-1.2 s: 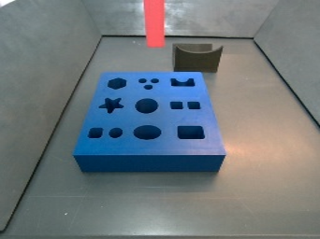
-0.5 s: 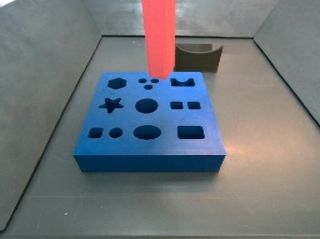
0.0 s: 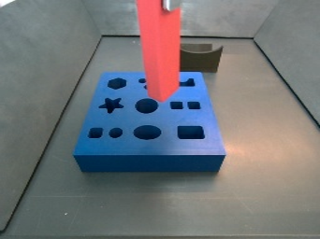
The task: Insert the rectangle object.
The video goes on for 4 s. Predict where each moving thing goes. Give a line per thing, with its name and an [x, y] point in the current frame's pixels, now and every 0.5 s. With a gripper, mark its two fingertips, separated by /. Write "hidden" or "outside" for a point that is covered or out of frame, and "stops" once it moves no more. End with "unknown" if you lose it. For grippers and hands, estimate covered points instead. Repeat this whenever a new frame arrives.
red rectangular peg: [161, 37] [177, 52] [184, 62] [201, 73] [205, 83] [202, 87] [197, 92] [192, 100] [190, 106]
gripper: [172, 5]/[144, 1] [182, 30]/[162, 21] [188, 44]/[175, 34] [198, 62]/[192, 50] [207, 74]/[203, 61] [204, 78]/[201, 64] [198, 84]/[194, 68] [189, 92]/[186, 76] [187, 105]/[184, 88]

